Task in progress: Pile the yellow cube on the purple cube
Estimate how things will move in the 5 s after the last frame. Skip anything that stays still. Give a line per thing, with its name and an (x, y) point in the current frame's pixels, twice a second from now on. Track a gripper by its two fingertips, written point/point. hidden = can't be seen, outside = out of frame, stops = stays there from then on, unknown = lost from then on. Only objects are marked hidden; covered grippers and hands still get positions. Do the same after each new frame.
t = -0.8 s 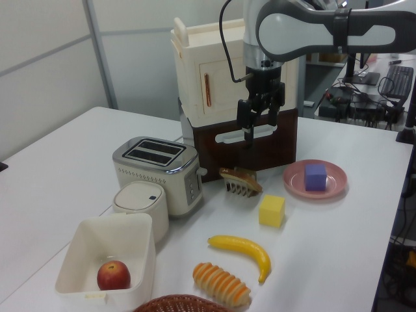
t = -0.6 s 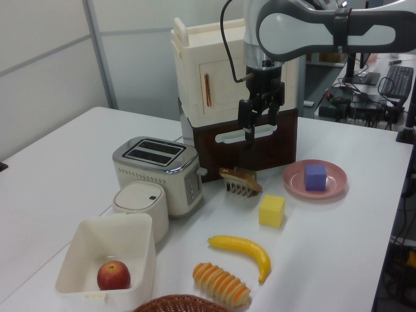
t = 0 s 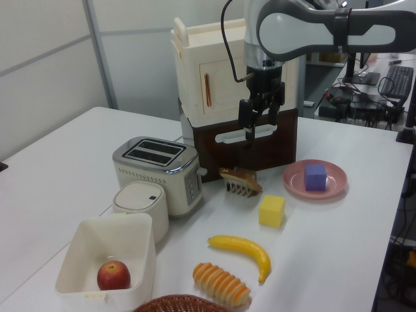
yellow cube: (272, 211) (272, 211) (272, 211) (272, 211) (272, 211) (272, 211) (272, 211) (272, 211) (273, 212) (273, 211) (286, 178)
gripper: (271, 125)/(251, 139) (267, 139)/(247, 154) (279, 169)/(258, 185) (294, 174)/(273, 188) (285, 189)/(266, 205) (283, 187)/(265, 204) (278, 190)/(260, 207) (277, 191)/(260, 209) (277, 198)/(260, 216) (273, 202)/(262, 214) (282, 173)/(269, 183)

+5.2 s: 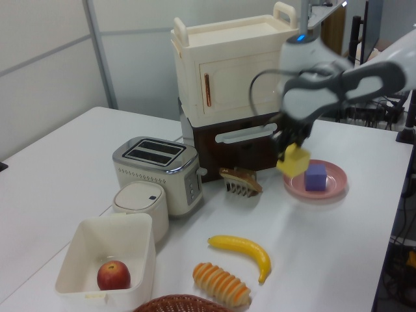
yellow cube: (293, 161) (315, 151) (314, 152) (317, 156) (319, 159) (320, 161) (319, 161) (317, 161) stops
gripper: (296, 152)/(281, 160) (318, 141)/(303, 148) (318, 144)/(303, 150) (319, 148)/(304, 153) (325, 152)/(309, 158) (325, 153)/(309, 159) (326, 152)/(306, 160) (322, 150)/(298, 159) (304, 135)/(279, 144) (294, 132)/(269, 142) (280, 117)/(255, 128)

